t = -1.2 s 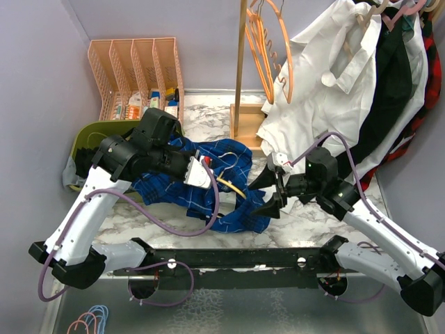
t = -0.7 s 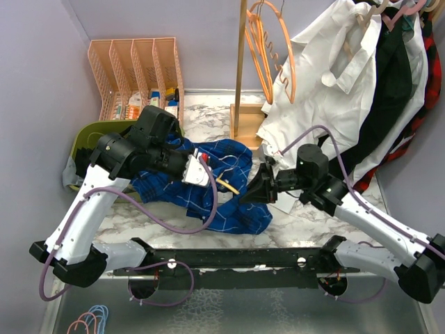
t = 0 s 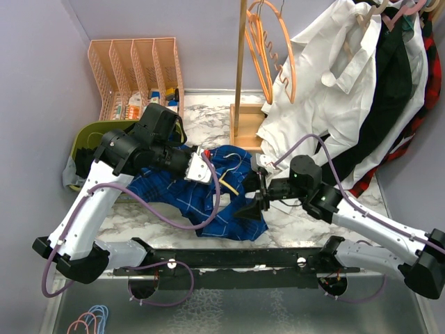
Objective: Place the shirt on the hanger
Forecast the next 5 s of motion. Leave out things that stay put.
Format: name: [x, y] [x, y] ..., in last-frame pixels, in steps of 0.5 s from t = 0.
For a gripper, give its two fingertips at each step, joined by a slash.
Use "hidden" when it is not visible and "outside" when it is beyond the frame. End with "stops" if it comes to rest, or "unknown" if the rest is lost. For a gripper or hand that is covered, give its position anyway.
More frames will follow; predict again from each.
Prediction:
blue plaid shirt: [206, 191] [204, 189] [203, 189] [206, 189] [214, 191] [225, 193] [232, 196] [240, 199] [240, 196] [244, 190] [257, 170]
yellow hanger with metal hook: [220, 181] [221, 177] [219, 175] [222, 174] [233, 174] [248, 174] [256, 174] [263, 173] [267, 173] [276, 164] [294, 130]
black garment: [118, 154] [118, 154] [118, 154] [118, 154] [120, 154] [124, 155] [128, 155] [132, 156] [135, 158] [139, 158] [142, 156]
robot's left gripper: [211, 175]/[210, 178] [211, 171]/[210, 174] [210, 169]/[209, 172] [213, 168]/[212, 171] [206, 145]/[205, 176] [190, 131]/[197, 160] [204, 159]/[207, 186] [207, 165]/[207, 166] [198, 112]/[211, 134] [188, 91]/[209, 112] [176, 109]/[197, 130]
robot's right gripper: [232, 214]/[231, 192] [236, 203]/[243, 180] [233, 200]/[234, 197] [226, 191]/[226, 186] [237, 193]/[239, 190] [262, 188]/[265, 186] [269, 192]/[272, 190] [269, 192]/[273, 190] [269, 197]/[272, 194] [281, 186]/[285, 185] [298, 143]/[302, 143]

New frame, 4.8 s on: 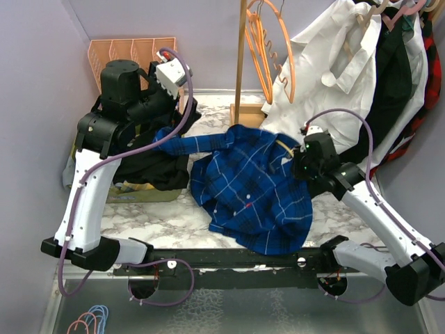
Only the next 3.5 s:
blue plaid shirt: [249, 186] [266, 150] [281, 130] [294, 110] [299, 100] [300, 99] [300, 99] [304, 97]
yellow hanger with metal hook: [285, 153] [305, 101] [313, 70] [327, 27] [330, 14] [330, 14] [329, 15] [332, 17]
robot's left gripper: [178, 91]/[201, 114] [176, 118]/[196, 138] [178, 119]/[197, 139] [179, 120]/[198, 139] [176, 124]/[195, 141] [169, 125]/[189, 140] [169, 125]/[189, 141] [170, 129]/[188, 146]
robot's right gripper: [291, 167]/[295, 167] [310, 116]/[315, 115] [331, 75]/[336, 73] [344, 38]/[349, 36] [352, 25]/[357, 24] [347, 28]/[352, 26] [338, 34]/[343, 32] [329, 38]/[367, 27]

